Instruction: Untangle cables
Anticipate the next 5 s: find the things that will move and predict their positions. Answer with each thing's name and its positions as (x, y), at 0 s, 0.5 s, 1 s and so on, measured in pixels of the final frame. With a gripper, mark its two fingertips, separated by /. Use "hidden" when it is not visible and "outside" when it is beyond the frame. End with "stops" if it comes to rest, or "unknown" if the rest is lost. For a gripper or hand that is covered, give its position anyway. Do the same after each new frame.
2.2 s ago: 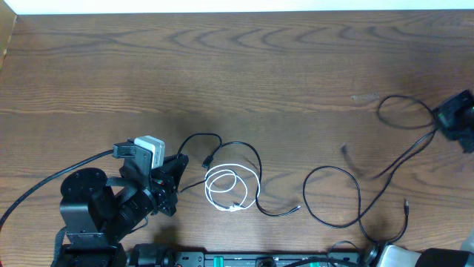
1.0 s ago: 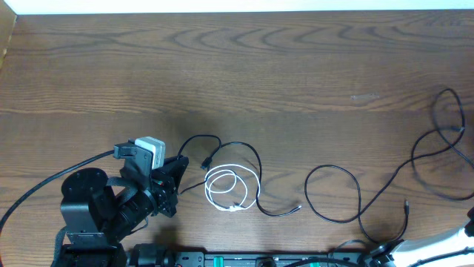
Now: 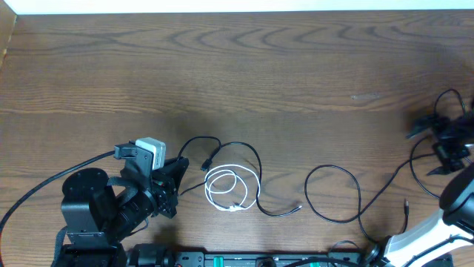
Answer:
long thick black cable: (409, 166) (409, 166) (409, 166) (411, 165) (389, 179) (392, 172) (400, 160) (407, 154) stops
robot's right gripper: (407, 141)/(427, 174) (397, 147)/(421, 173) (407, 162)/(408, 163) (414, 152)/(414, 152) outside outside (425, 105)/(448, 139) (359, 128)/(393, 147) (326, 164)/(361, 171) (344, 186)/(379, 207) (349, 200)/(372, 225)

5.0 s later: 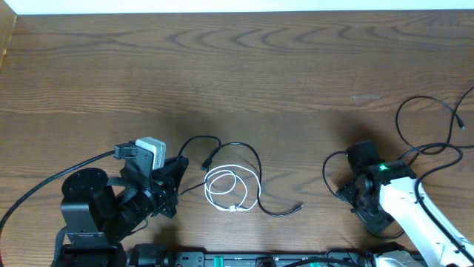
long thick black cable: (407, 154) (407, 154) (404, 151) (409, 144) (445, 135) (464, 137) (465, 139) (465, 139) (465, 139) (465, 132) (465, 97)
robot's right gripper: (349, 200)/(372, 225) (350, 198)/(356, 207) (350, 193)/(350, 193) (373, 144)/(373, 144) outside outside outside (468, 159)/(470, 195) outside (471, 173)/(471, 173) outside

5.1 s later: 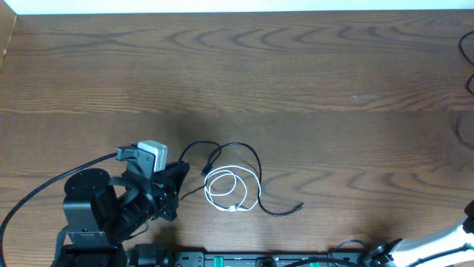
long thick black cable: (465, 90) (451, 100) (443, 92) stops
thin black USB cable: (233, 173) (233, 173) (237, 177) (240, 185) (241, 195) (242, 205) (242, 205) (240, 206) (240, 161) (251, 125) (258, 122)
white cable: (231, 188) (231, 188) (231, 189) (231, 190) (230, 190) (230, 191) (230, 191) (226, 191) (225, 135) (269, 78) (308, 61)
robot's left gripper: (186, 164)/(187, 164) (186, 164)/(187, 164) (185, 164)/(187, 165) (179, 163)/(195, 170) (156, 155)/(177, 156) (139, 164)/(163, 159) (138, 165)/(163, 160) (138, 166)/(163, 160) (139, 169)/(164, 164) stops
robot's right gripper: outside outside (442, 56)/(473, 76) (369, 98)/(396, 103) (294, 136)/(322, 128) (249, 177)/(270, 153) (238, 194)/(251, 172) (241, 188)/(241, 188) (237, 117)/(237, 117) (308, 60)/(308, 60) (334, 61)/(334, 61)

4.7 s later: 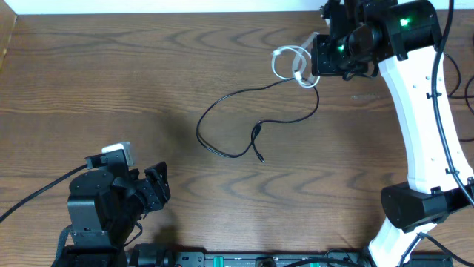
white cable: (297, 64) (315, 59) (375, 81) (435, 103) (467, 116) (458, 118) (448, 120) (444, 121) stops
robot's right gripper: (316, 68)/(316, 68) (381, 48)/(381, 48) outside outside outside outside (459, 75)/outside (386, 69)/(410, 88) (288, 97)/(321, 95) (239, 112)/(272, 125) (240, 134)/(263, 151)

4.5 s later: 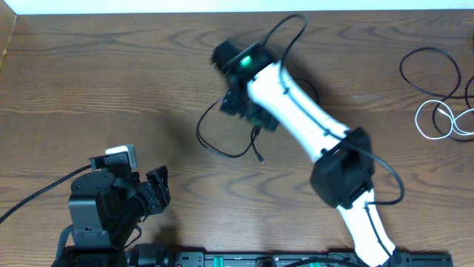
thin black USB cable: (258, 122) (259, 123) (260, 123) (267, 126) (275, 120) (306, 97) (338, 128) (351, 141) stops
robot's left gripper: (139, 173)/(164, 168) (136, 166)/(161, 162) (149, 163)/(170, 160) (149, 163)/(170, 160) (149, 163)/(170, 160) (149, 164)/(171, 161) (149, 164)/(171, 161) (152, 164)/(176, 161) stops
robot's right gripper: (237, 114)/(269, 129) (241, 134)/(265, 151) (257, 144)/(274, 156) (267, 152)/(267, 152) (269, 104)/(269, 104) outside outside (373, 80)/(404, 82) (322, 90)/(353, 75) (331, 102)/(358, 90) (347, 107)/(377, 100)

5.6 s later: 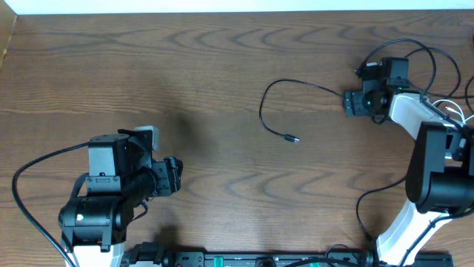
thin black USB cable: (351, 141) (356, 133) (360, 126) hidden (464, 102) (448, 113) (427, 83) stops
robot's right gripper: (344, 102)/(371, 98) (357, 89)/(359, 89) (382, 85)/(382, 85) outside outside outside outside (399, 50)/(422, 54) (392, 81)/(392, 81) (378, 86)/(378, 86) (376, 80)/(376, 80)

